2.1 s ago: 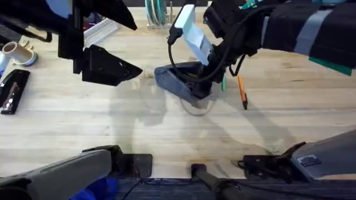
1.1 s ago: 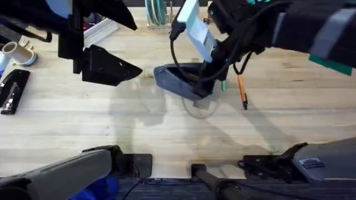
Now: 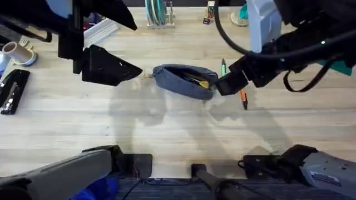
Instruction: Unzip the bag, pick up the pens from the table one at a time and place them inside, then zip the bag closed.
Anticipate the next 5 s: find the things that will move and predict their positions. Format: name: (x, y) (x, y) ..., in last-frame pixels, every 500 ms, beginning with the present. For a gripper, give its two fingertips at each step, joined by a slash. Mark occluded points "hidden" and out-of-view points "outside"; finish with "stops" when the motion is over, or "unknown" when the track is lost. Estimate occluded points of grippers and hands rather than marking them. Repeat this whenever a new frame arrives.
orange pen: (243, 92) (243, 92) (243, 92) (243, 92) (243, 92) (243, 92) (243, 92) (245, 93) (250, 95) (256, 81) (248, 74)
robot's right gripper: (221, 83)/(246, 66) (236, 84)/(267, 73) (243, 88)/(274, 82) (240, 87)/(267, 84) (233, 87)/(257, 85) (232, 93)/(254, 90) (235, 93)/(253, 91) (244, 91)/(244, 91) (249, 96)/(249, 96) (254, 79)/(255, 79) (254, 66)/(254, 66)

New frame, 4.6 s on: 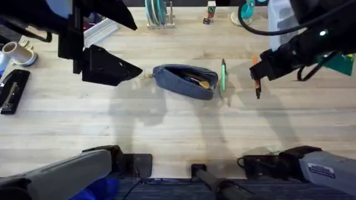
orange pen: (256, 78) (246, 73) (234, 67) (209, 62) (194, 68) (192, 73) stops
robot's right gripper: (255, 76)/(255, 76) (251, 66)/(251, 66) (233, 70)/(233, 70) (210, 64)/(210, 63) (193, 69)/(193, 69) (191, 79)/(190, 70) (191, 84)/(191, 58) (194, 65)/(206, 39) (206, 46)/(231, 39) (218, 51)/(248, 53) (218, 64)/(245, 67)

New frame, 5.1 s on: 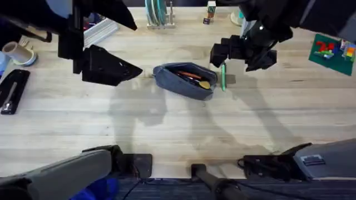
green pen: (224, 74) (224, 74) (224, 75) (224, 75) (226, 76) (229, 71) (225, 55) (207, 53) (199, 65) (193, 72) (191, 76)
robot's right gripper: (220, 65)/(246, 68) (218, 69)/(243, 73) (214, 74)/(238, 78) (217, 73)/(233, 76) (226, 75)/(226, 75) (230, 72)/(230, 72) (226, 49)/(226, 49) (206, 52)/(206, 52) (199, 67)/(199, 67) (194, 73)/(194, 73) (196, 84)/(191, 63)

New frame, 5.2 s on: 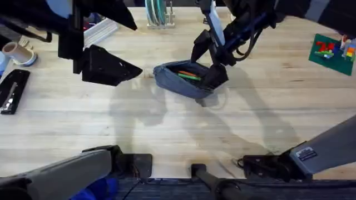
robot's left gripper: (136, 29)/(142, 67) (136, 29)/(142, 67) (136, 29)/(142, 67) (136, 29)/(142, 67) (136, 29)/(142, 67) (136, 29)/(142, 66) (136, 29)/(142, 67) (133, 29)/(136, 64) (134, 33)/(133, 64) (144, 53)/(137, 80) (148, 58)/(144, 83)
robot's right gripper: (195, 84)/(191, 62) (192, 81)/(193, 62) (188, 61)/(196, 46) (188, 63)/(202, 55) (193, 74)/(212, 57) (205, 86)/(225, 68) (213, 87)/(233, 67) stops

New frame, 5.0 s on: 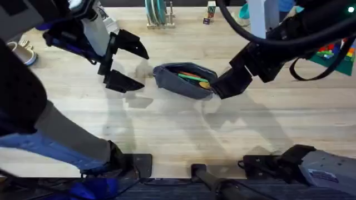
robot's left gripper: (148, 58)/(144, 83) (151, 60)/(148, 82) (153, 61)/(150, 82) stops
robot's right gripper: (214, 87)/(235, 66) (214, 87)/(235, 66) (213, 85)/(233, 62) (205, 88)/(212, 59) (180, 91)/(181, 64) (168, 89)/(166, 61) (168, 90)/(165, 61) (163, 85)/(161, 58) (163, 85)/(159, 57) (161, 88)/(157, 62) (160, 87)/(156, 61)

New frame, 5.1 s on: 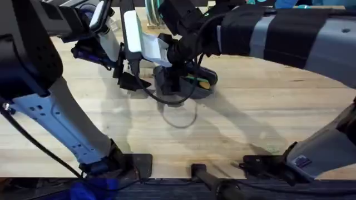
robot's left gripper: (154, 61)/(151, 82) (154, 61)/(151, 82) (154, 61)/(151, 82) (154, 61)/(151, 82) (154, 61)/(151, 82) (154, 61)/(151, 82) (154, 61)/(151, 82) (154, 60)/(152, 81) (158, 59)/(156, 80) (159, 61)/(157, 81) (162, 64)/(160, 85)
robot's right gripper: (160, 87)/(156, 61) (160, 87)/(156, 61) (162, 88)/(151, 62) (162, 88)/(150, 63) (162, 87)/(151, 61) (156, 74)/(156, 73) (156, 74)/(156, 74) (156, 71)/(156, 71) (157, 68)/(157, 68) stops

